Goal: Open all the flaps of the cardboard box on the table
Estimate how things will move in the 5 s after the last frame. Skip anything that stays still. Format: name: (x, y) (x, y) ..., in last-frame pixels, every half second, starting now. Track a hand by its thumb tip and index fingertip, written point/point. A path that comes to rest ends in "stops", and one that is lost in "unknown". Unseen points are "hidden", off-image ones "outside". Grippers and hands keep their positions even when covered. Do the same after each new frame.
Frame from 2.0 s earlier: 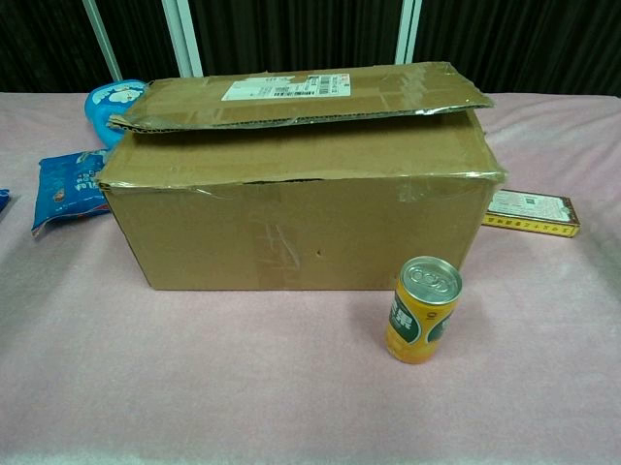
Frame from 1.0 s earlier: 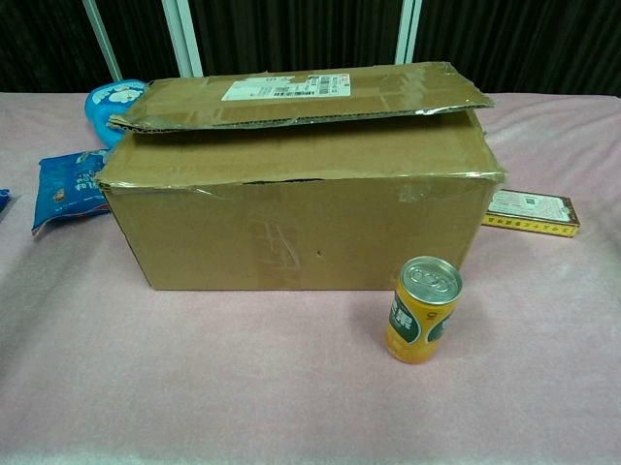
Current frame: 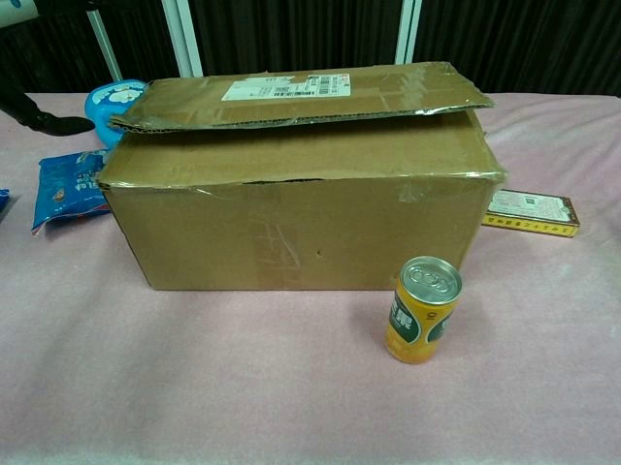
brown cardboard box: (303, 176) (303, 176) (304, 157) (303, 150) (304, 157) (303, 176) stops
left robot hand: (93, 125)/(131, 0) (141, 141)/(187, 30) (179, 49)/(199, 0) outside outside outside outside outside outside outside outside
right robot hand: outside outside outside outside outside outside outside (572, 29)/(543, 39) (492, 49)/(462, 50) (435, 56)/(407, 57) (419, 65)/(394, 64)

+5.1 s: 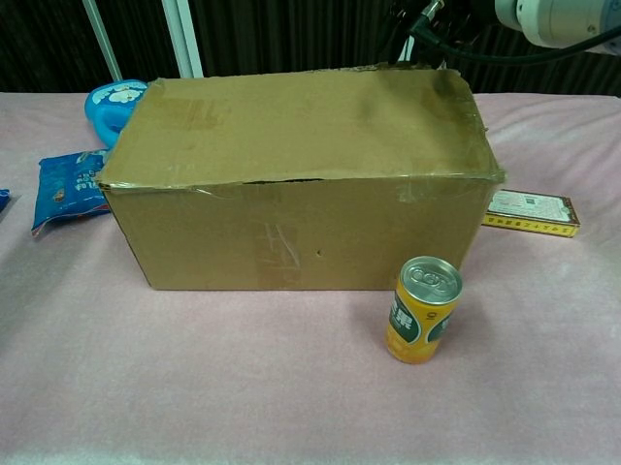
brown cardboard box: (303, 176) (303, 177) (303, 175) (303, 159) (302, 145) (298, 141) (296, 139) (307, 238) (311, 234) stops
right robot hand: (417, 67)/(393, 66) (427, 74)/(402, 73) (422, 66)/(402, 66) (412, 38)/(397, 34) outside outside outside (398, 33)/(450, 64) outside outside outside

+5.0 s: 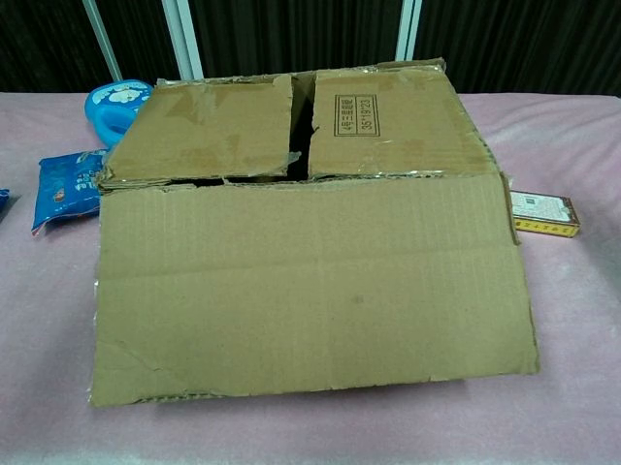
brown cardboard box: (311, 234) (311, 234) (311, 234) (311, 234) (311, 234) (311, 234) (310, 230) (306, 226) (295, 223) (302, 232) (305, 234)
left robot hand: outside (90, 63)/(101, 64) (240, 94)/(249, 91) (278, 117)/(286, 110) (278, 129)/(285, 123) (272, 104)/(279, 102) (228, 27)/(239, 36) outside outside outside outside

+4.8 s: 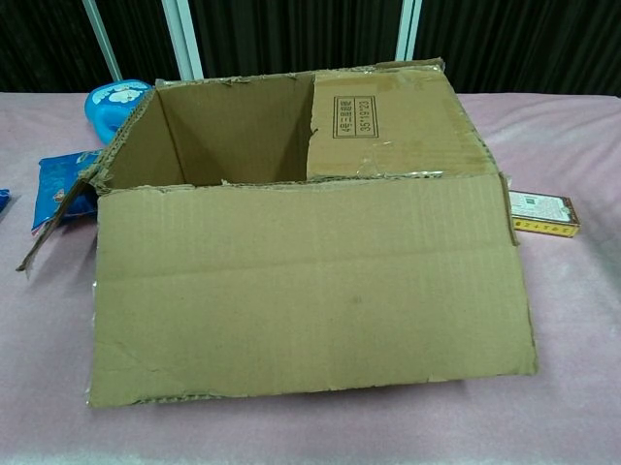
right robot hand: outside outside outside (345, 74)/(325, 85) (331, 98)/(311, 112) (327, 128)/(311, 141) (340, 134)/(326, 141) (352, 114)/(337, 117) (380, 62)/(364, 65) (424, 13)/(400, 23) outside

